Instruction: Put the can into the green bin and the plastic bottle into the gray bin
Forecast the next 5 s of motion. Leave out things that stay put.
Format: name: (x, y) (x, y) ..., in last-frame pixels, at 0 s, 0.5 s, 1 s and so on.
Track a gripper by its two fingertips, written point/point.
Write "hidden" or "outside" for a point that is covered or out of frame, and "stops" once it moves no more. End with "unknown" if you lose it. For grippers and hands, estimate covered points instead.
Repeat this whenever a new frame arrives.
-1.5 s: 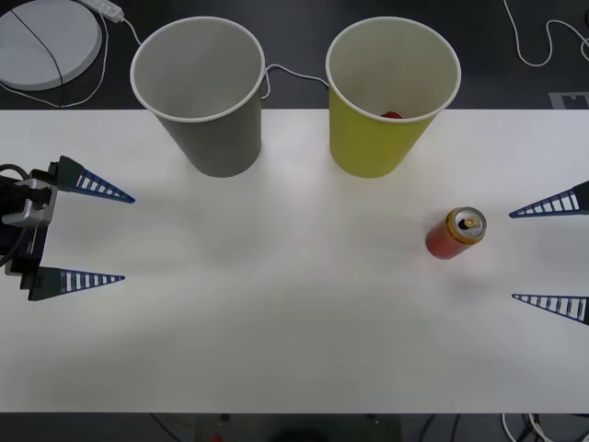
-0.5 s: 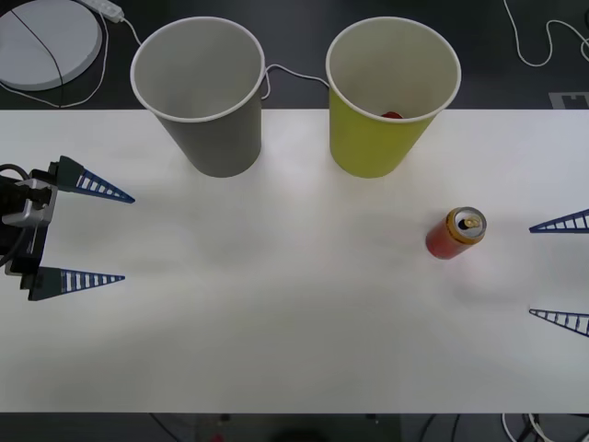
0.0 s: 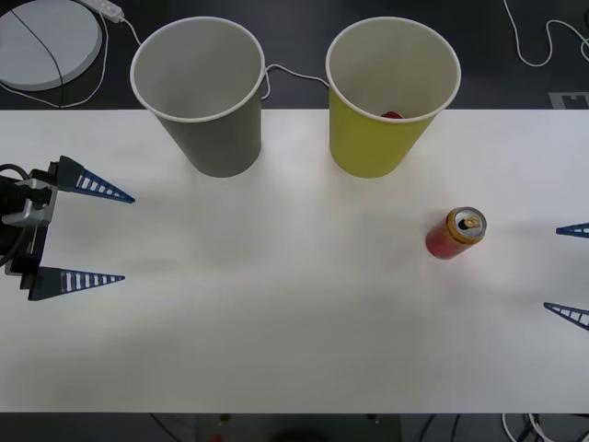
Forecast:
orange and red soda can: (456, 233) (456, 233) (456, 233) (456, 233) (456, 233) (456, 233) (455, 233) (454, 233) (456, 231) (462, 229) (485, 229)
robot's right gripper: (548, 305)/(557, 236) (530, 293)/(554, 235) (511, 294)/(538, 246) (482, 288)/(516, 245) (453, 275)/(488, 237) (432, 256)/(469, 221) (416, 244)/(453, 210) (420, 233)/(439, 215) (429, 227)/(437, 218) (439, 236)/(445, 225) (463, 238)/(467, 225)

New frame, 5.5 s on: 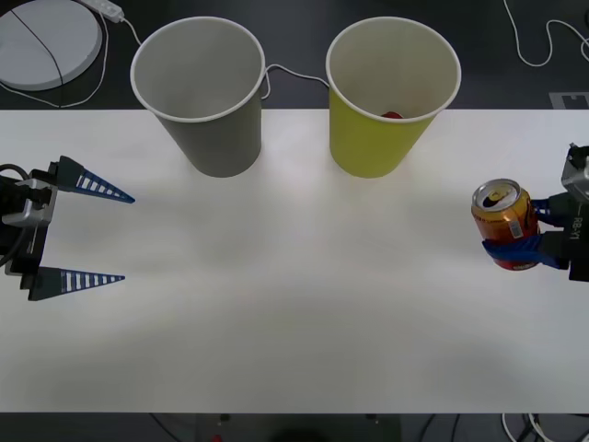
orange and red soda can: (506, 225) (519, 204) (518, 142) (492, 83) (451, 54) (424, 42) (391, 66) (365, 101) (358, 104) stops
robot's right gripper: (485, 237)/(489, 223) (493, 220)/(498, 206) (496, 162)/(503, 148) (470, 104)/(477, 92) (431, 75)/(439, 64) (405, 63)/(412, 51) (388, 68)/(410, 34) (400, 73)/(430, 26) (436, 66)/(462, 14) (473, 121)/(480, 58) (508, 197)/(497, 120)

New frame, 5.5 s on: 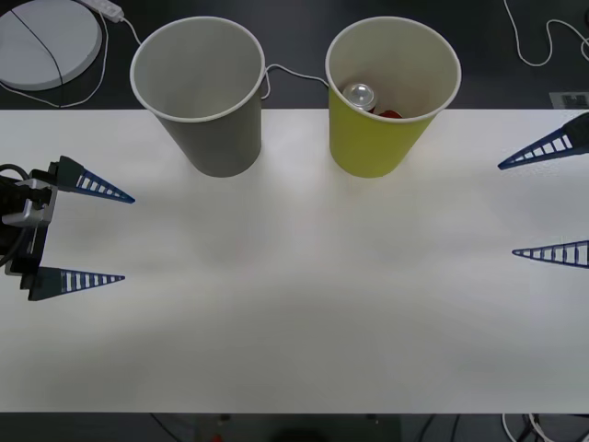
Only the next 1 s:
robot's right gripper: (516, 250)/(502, 171) (513, 280)/(500, 204) (502, 298)/(492, 224)

